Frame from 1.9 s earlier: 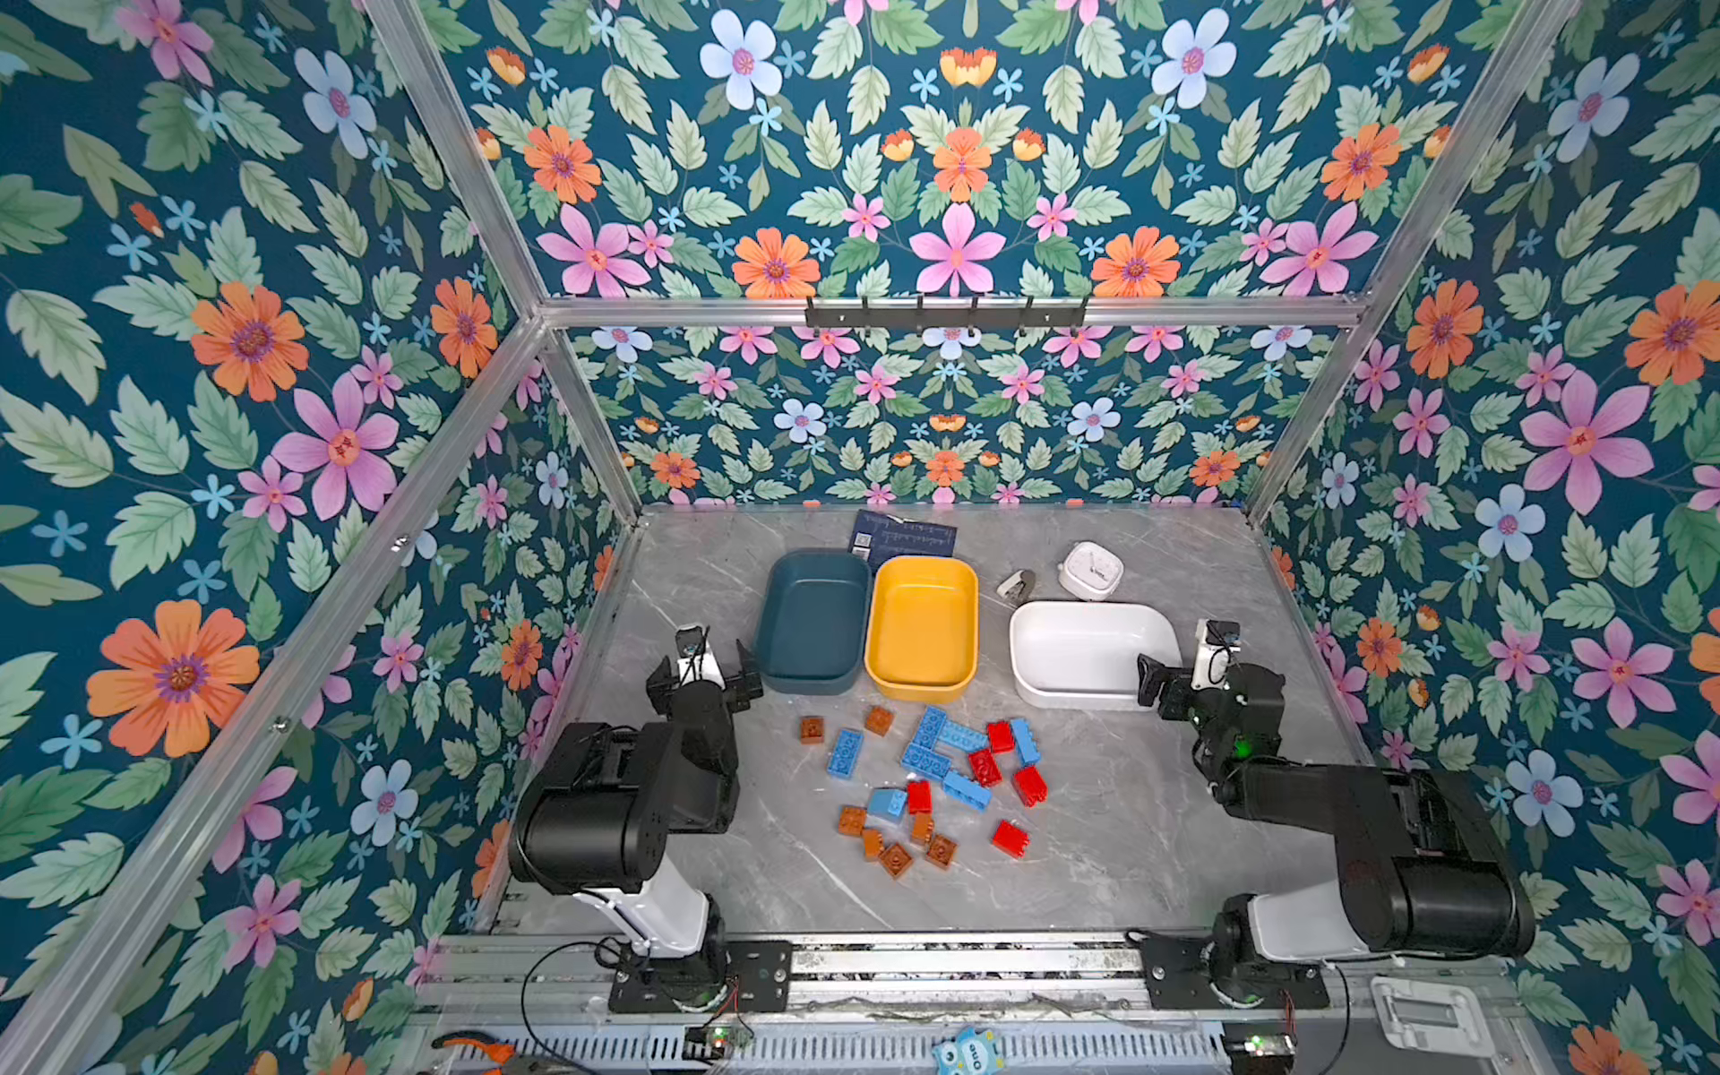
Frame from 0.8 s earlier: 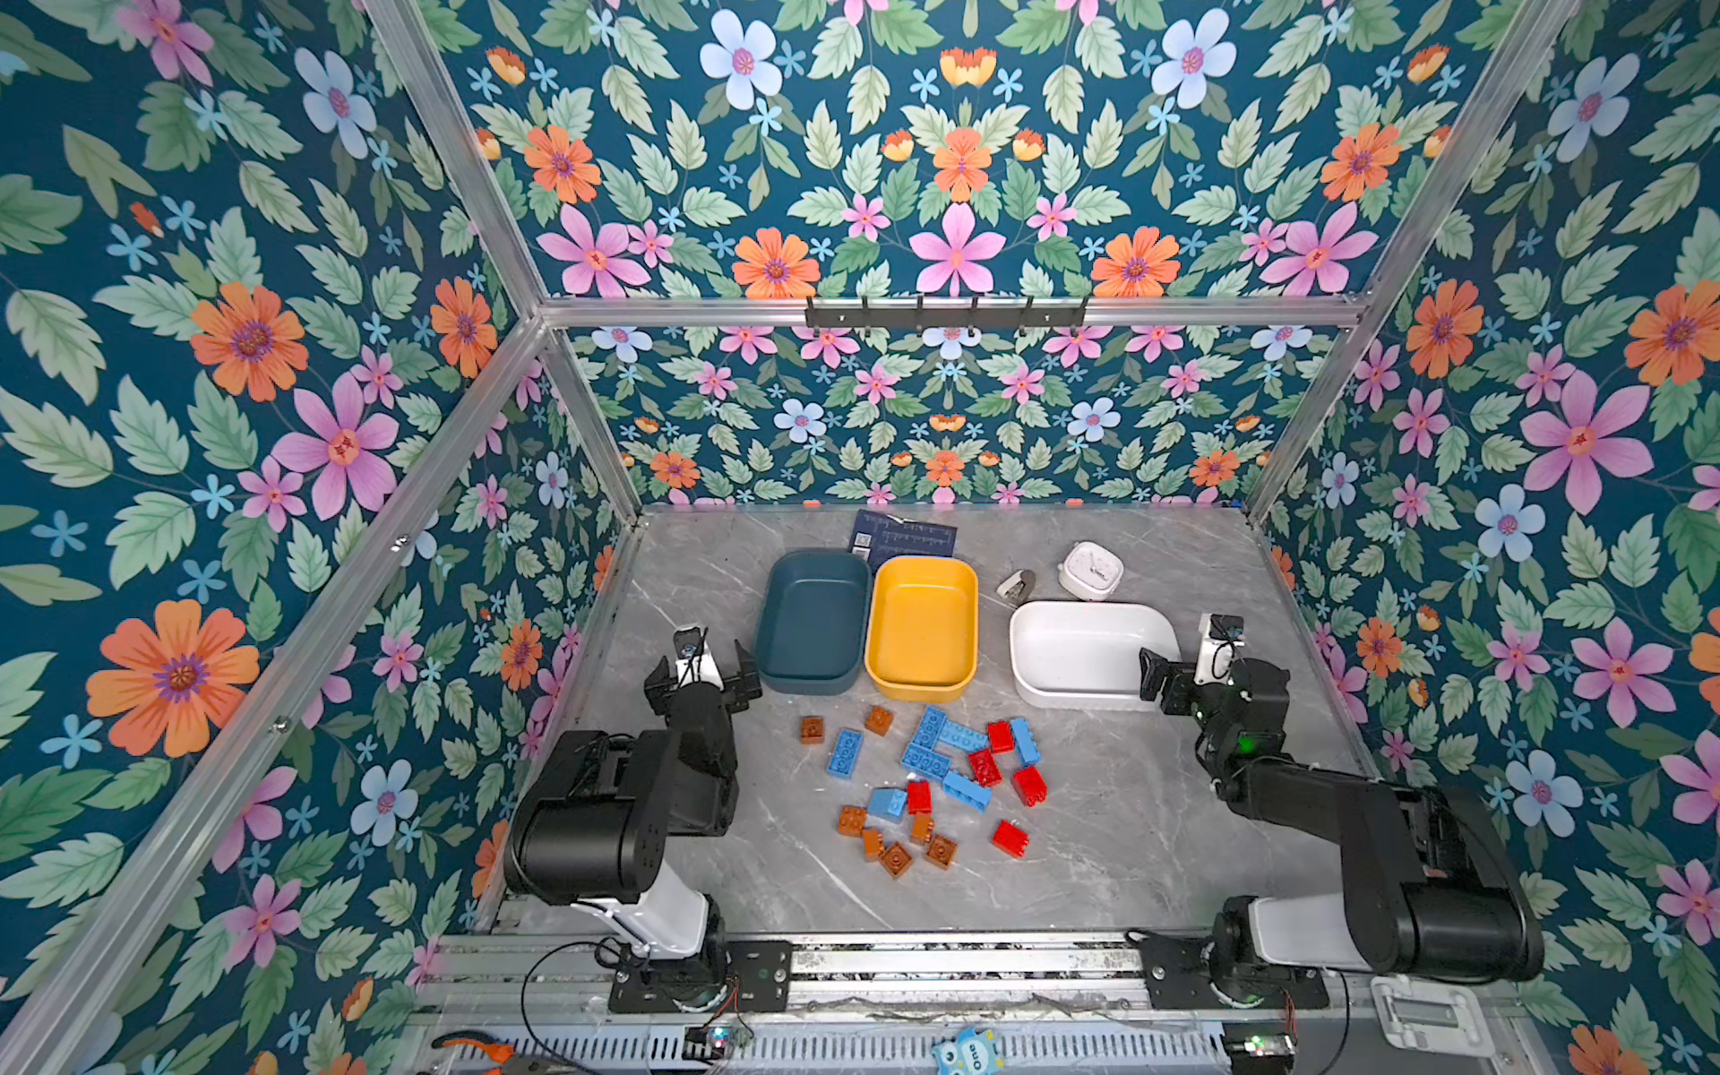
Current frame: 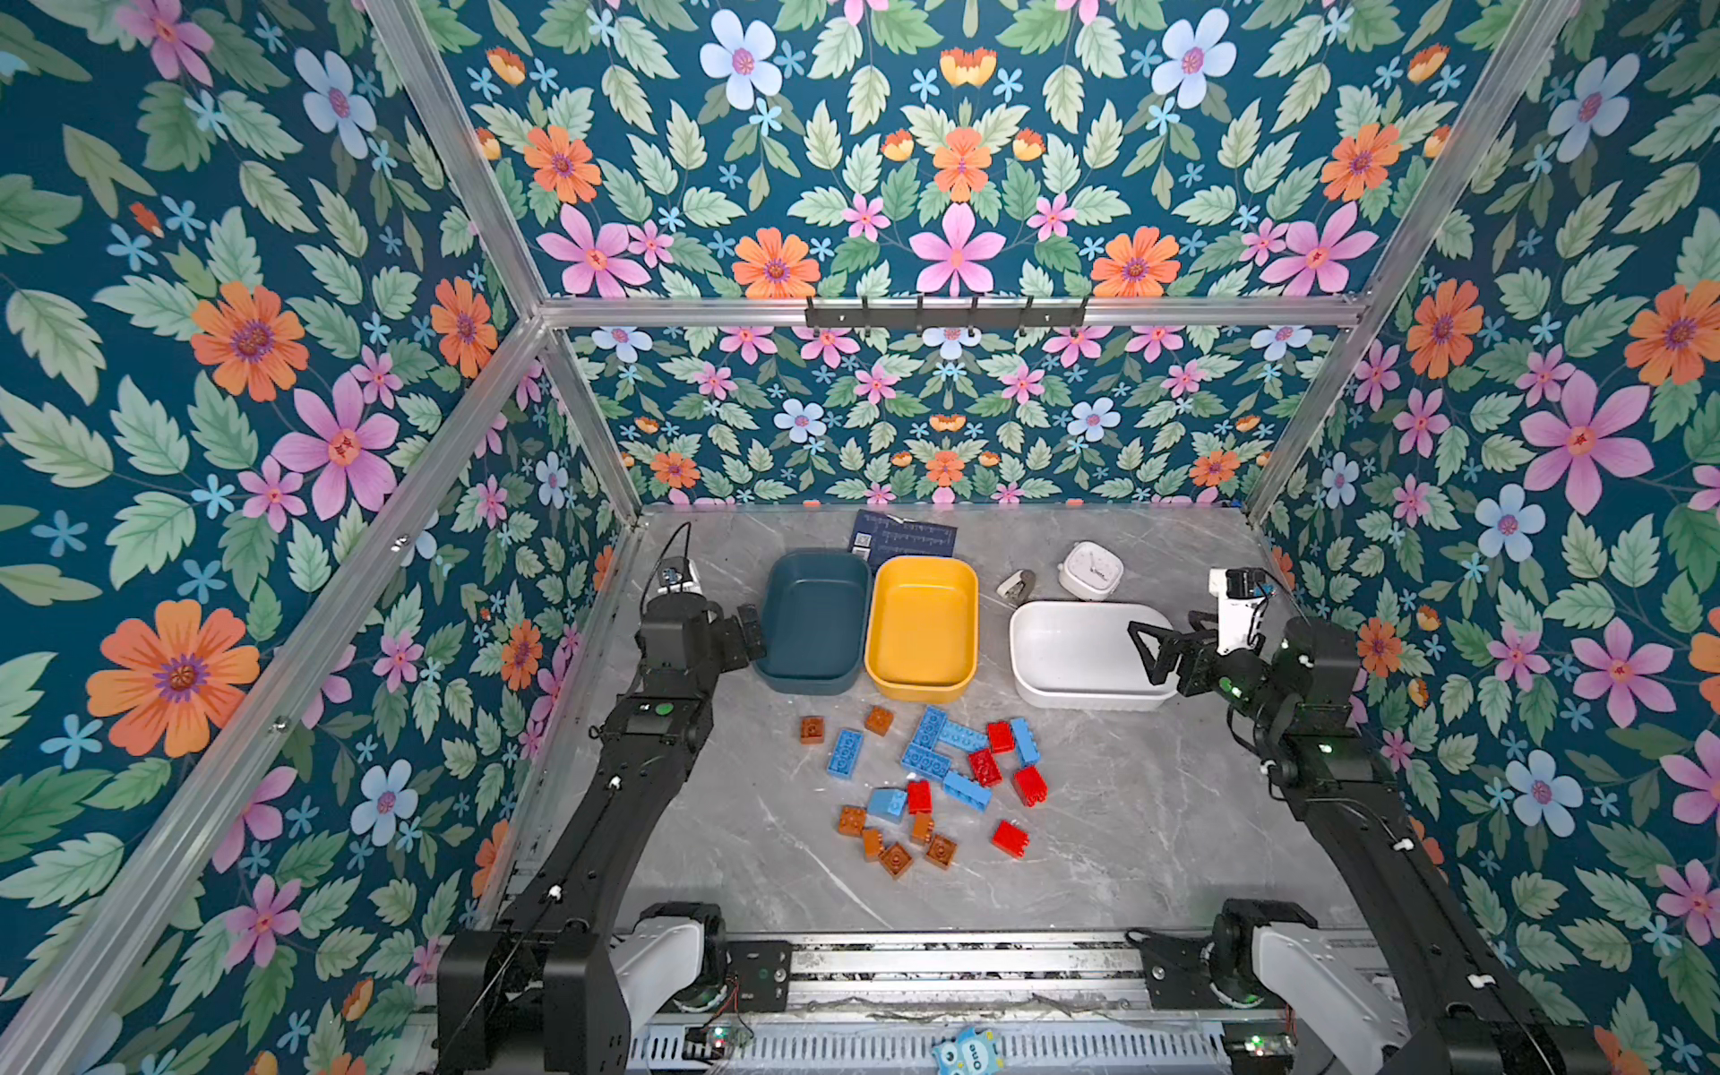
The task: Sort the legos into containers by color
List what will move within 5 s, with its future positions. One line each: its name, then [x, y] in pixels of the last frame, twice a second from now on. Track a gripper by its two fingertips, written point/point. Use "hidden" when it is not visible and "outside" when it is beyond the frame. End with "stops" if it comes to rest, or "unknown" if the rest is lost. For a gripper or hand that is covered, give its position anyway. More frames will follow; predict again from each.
orange square lego brick: [809, 728] hidden hidden hidden hidden hidden hidden hidden [812, 615] [812, 615] hidden
robot's left gripper: [677, 626]/[746, 610] [744, 700]/[805, 690] [769, 739]/[820, 735] [792, 732]/[820, 730] [796, 705]/[816, 703] [788, 621]/[808, 621] [779, 598]/[824, 599] [801, 643]/[855, 648] [819, 743]/[868, 749] [835, 752]/[851, 754] [815, 641]/[835, 642]
robot's right gripper: [1130, 625]/[1186, 615] [1075, 669]/[1114, 655] [1039, 704]/[1076, 684] [1036, 710]/[1075, 691] [1036, 708]/[1073, 687] [1029, 696]/[1064, 676] stops

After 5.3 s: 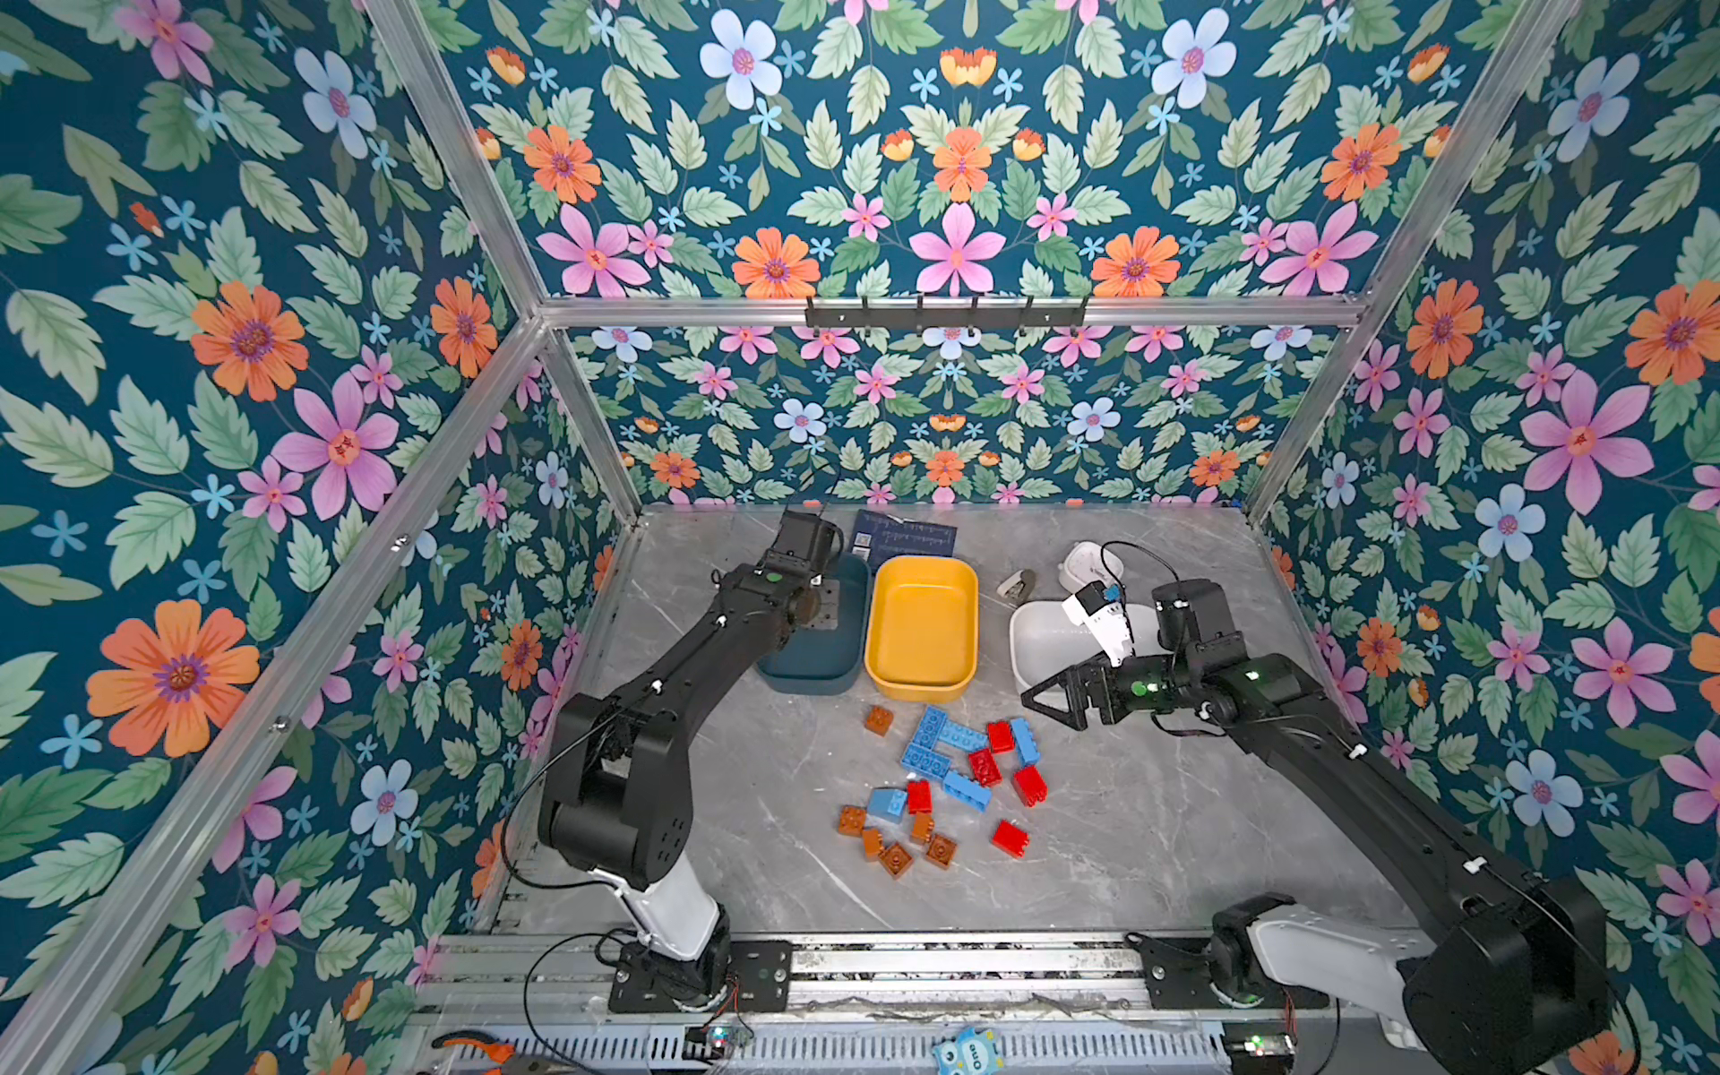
orange square lego brick: [876, 718] [876, 718] [876, 718] [876, 718] [876, 718] hidden hidden hidden hidden hidden [798, 589]
robot's left gripper: [800, 603]/[819, 605] [872, 594]/[889, 596] [882, 590]/[915, 594] [867, 604]/[915, 612] [848, 700]/[894, 715] [858, 719]/[895, 733] [872, 719]/[888, 725] [868, 690]/[887, 696] [800, 609]/[818, 612] [775, 588]/[816, 592] [813, 631]/[860, 638]

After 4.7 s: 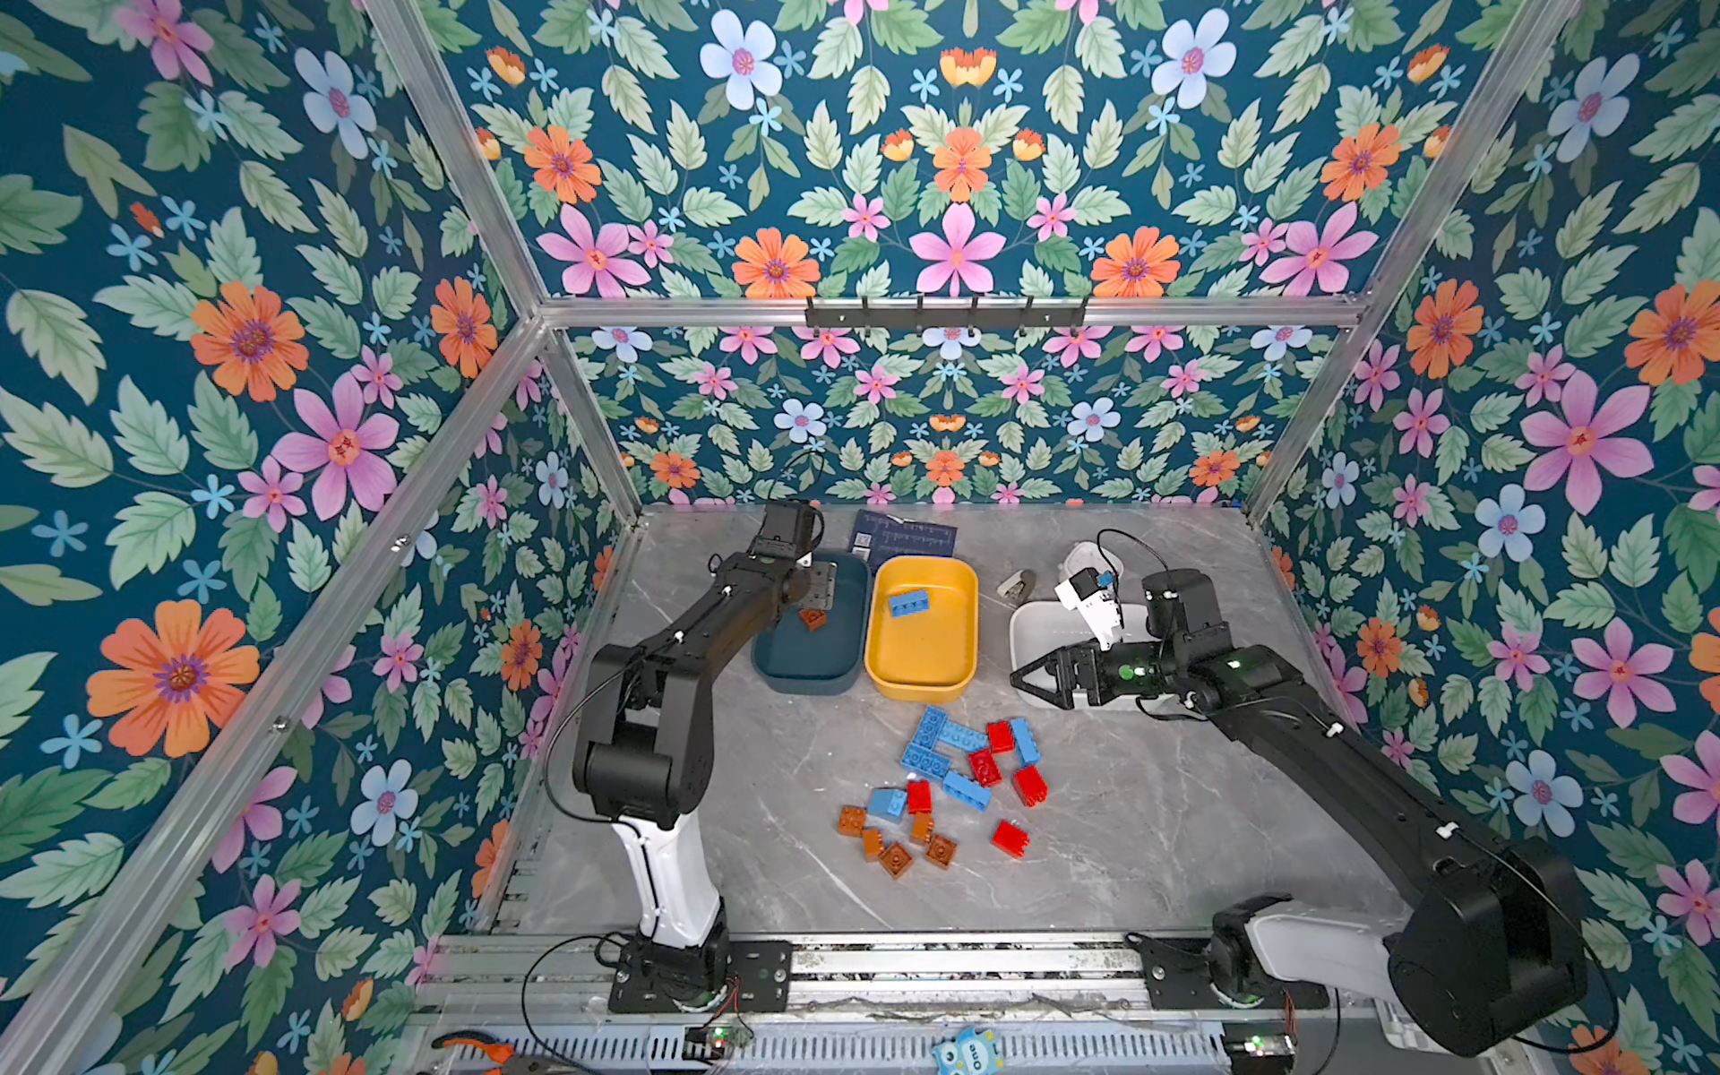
orange square lego brick: [849, 820] [849, 820] hidden hidden hidden hidden [793, 637] hidden [790, 640] stops
robot's left gripper: [779, 580]/[824, 584] [828, 684]/[875, 692] [834, 798]/[873, 802] [830, 818]/[865, 822] [841, 779]/[861, 781] [802, 634]/[821, 636] [777, 624]/[805, 628] [794, 630]/[842, 634] [839, 744]/[890, 752] [880, 744]/[907, 784] [879, 782]/[888, 825]

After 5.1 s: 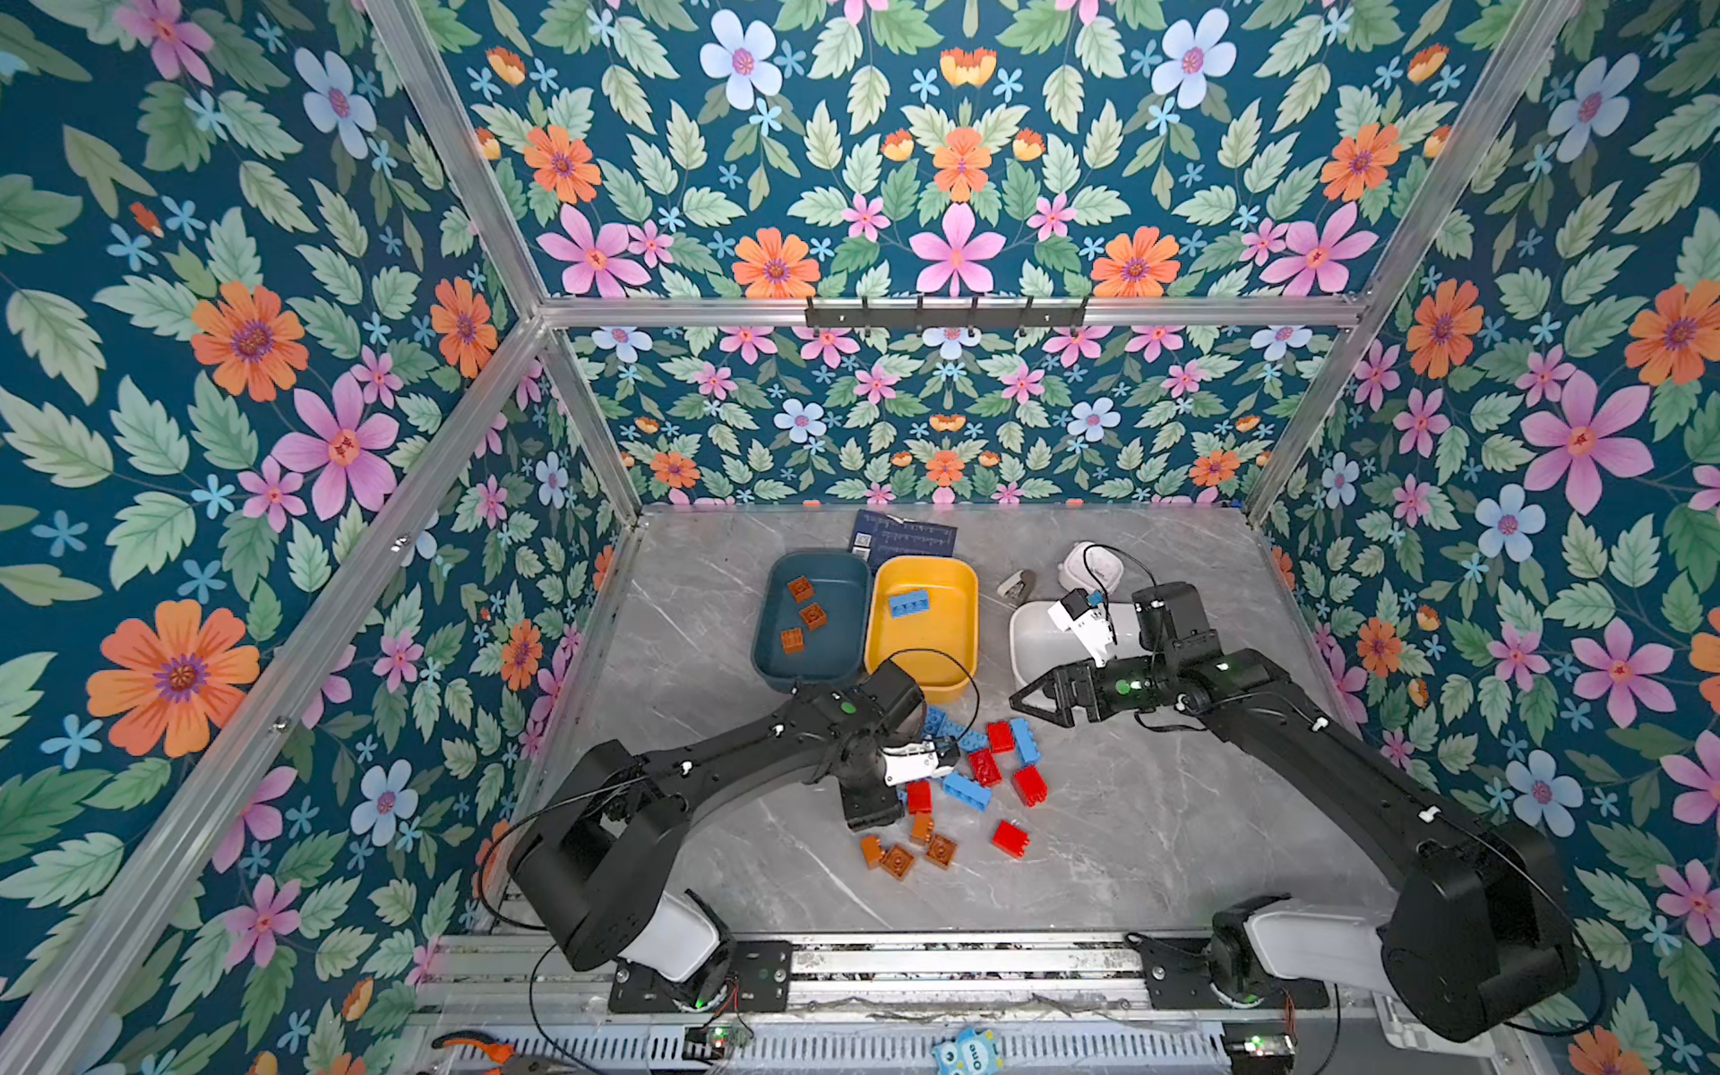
robot's left gripper: [880, 780]/[889, 824] [890, 777]/[896, 812] [900, 751]/[906, 771] [895, 621]/[906, 637] [896, 612]/[911, 622] [891, 589]/[921, 606] [874, 676]/[913, 693] [854, 803]/[897, 806] [842, 850]/[881, 846] [853, 851]/[872, 849] [857, 793]/[873, 792]

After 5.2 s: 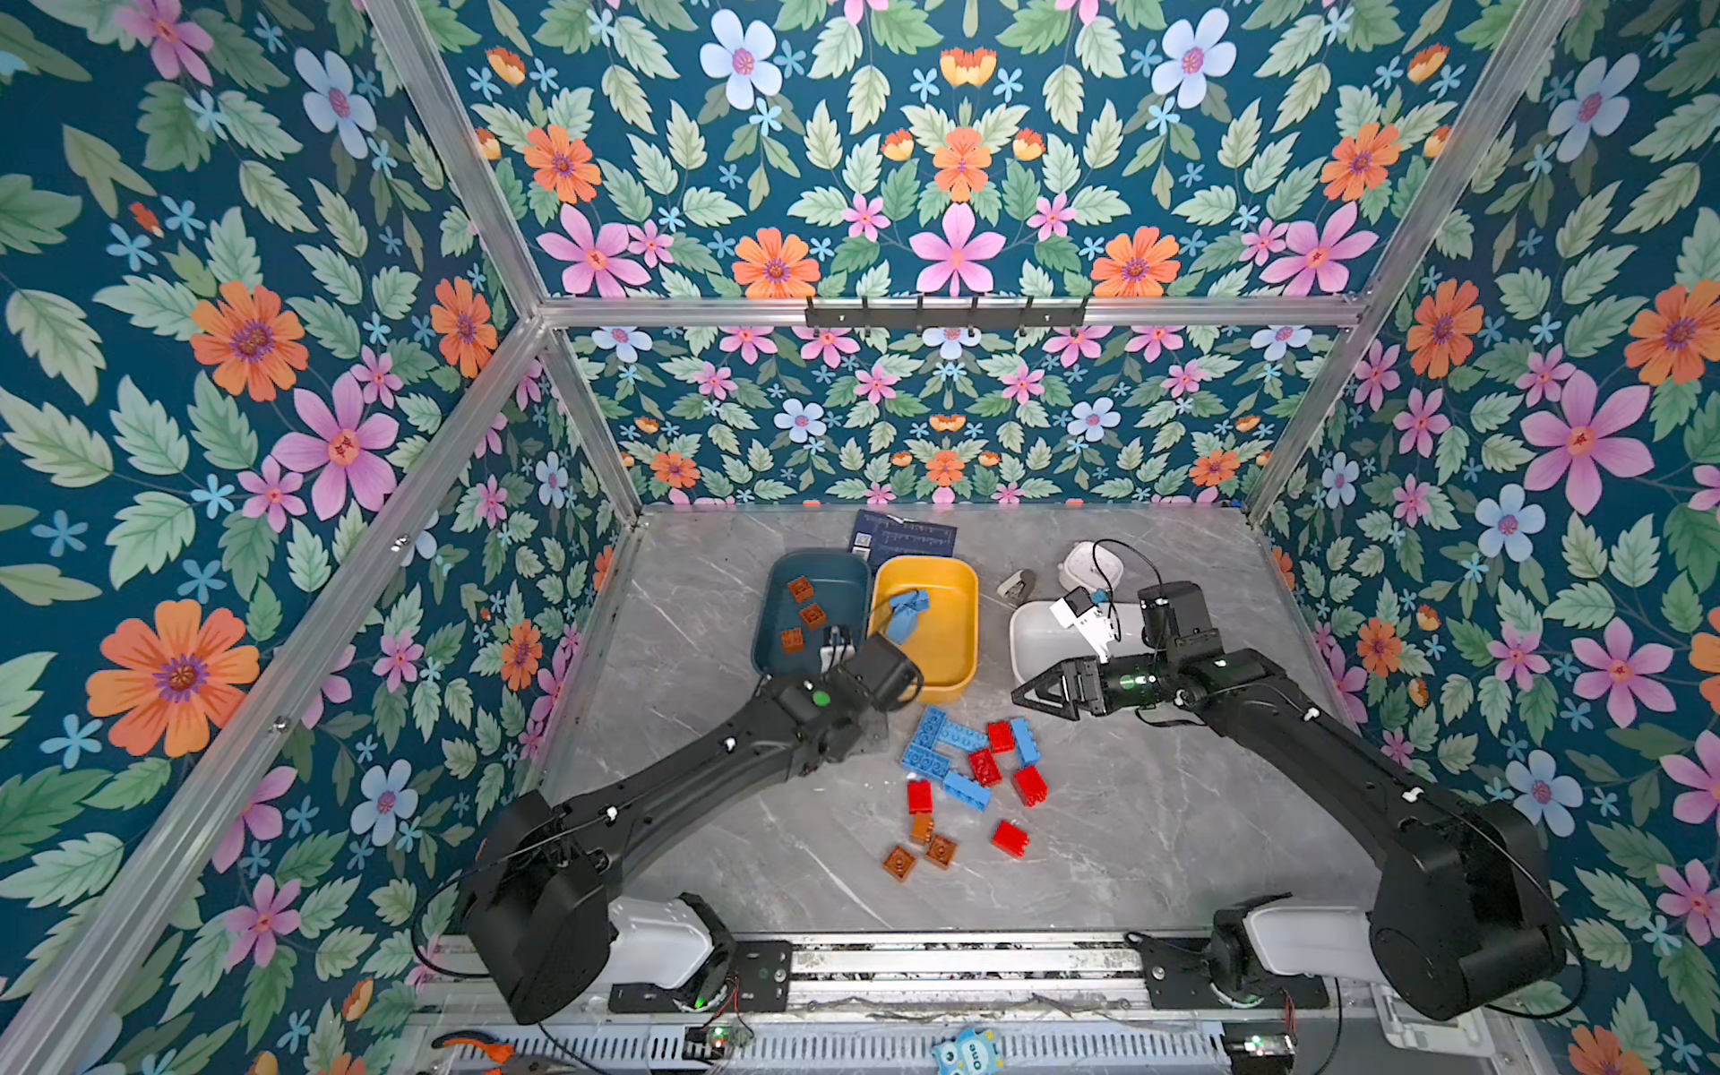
orange square lego brick: [898, 860] [898, 860] [898, 860] [898, 860] [898, 860] hidden hidden hidden hidden hidden [814, 640]
robot's left gripper: [841, 727]/[856, 726] [797, 607]/[811, 608] [781, 598]/[811, 603] [799, 612]/[842, 620] [850, 757]/[898, 763] [879, 841]/[927, 855] [887, 861]/[908, 871] [873, 783]/[892, 789] [808, 631]/[826, 634] [802, 629]/[819, 632] [788, 611]/[829, 618]

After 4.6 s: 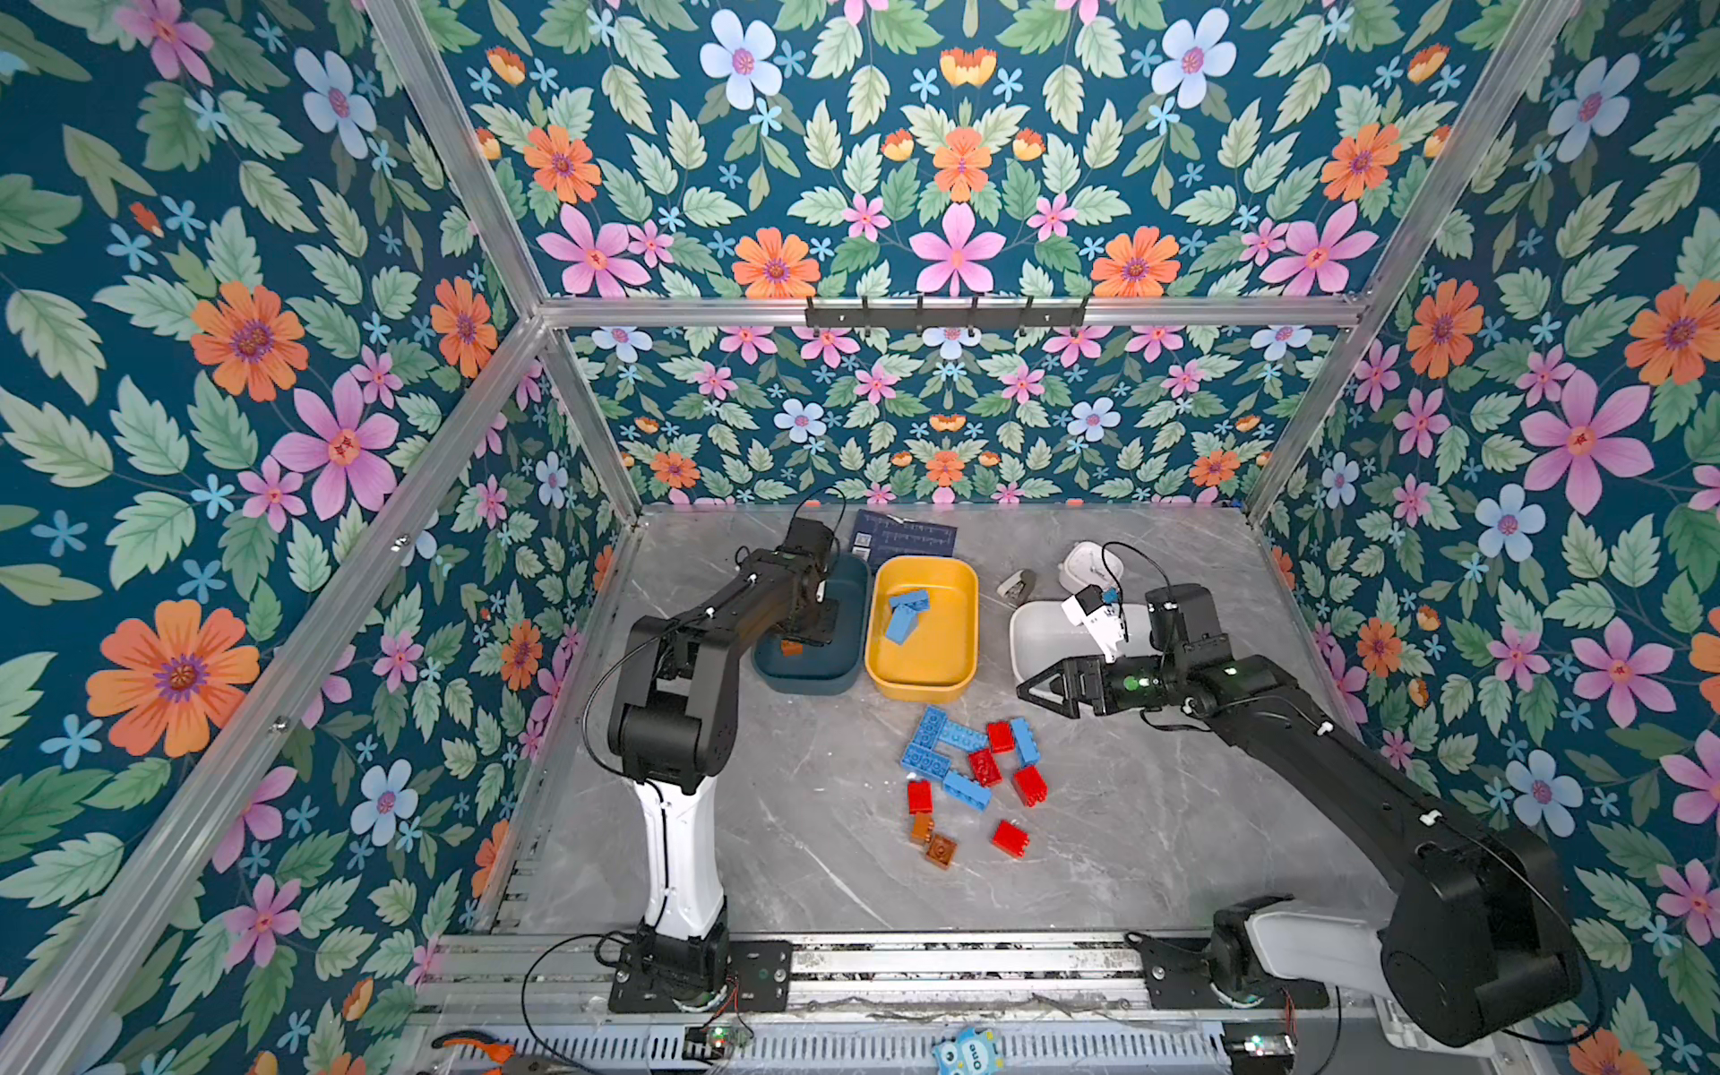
long blue lego brick: [927, 728] [927, 728] [927, 728] hidden hidden hidden hidden hidden hidden hidden [903, 650]
robot's left gripper: [797, 631]/[816, 635] [791, 594]/[836, 601] [858, 668]/[906, 681] [901, 724]/[945, 739] [911, 727]/[938, 737] [921, 704]/[940, 712] [912, 641]/[931, 648] [906, 618]/[924, 623] [891, 619]/[932, 630] [902, 706]/[948, 712] [900, 758]/[935, 731]
robot's right gripper: [1019, 690]/[1049, 686] [1022, 672]/[1058, 666] [1022, 658]/[1058, 652] [1023, 671]/[1060, 665] [1026, 675]/[1062, 670] [1026, 674]/[1062, 669] [1027, 667]/[1062, 662] [1027, 667]/[1062, 662] [1028, 670]/[1062, 666] stops

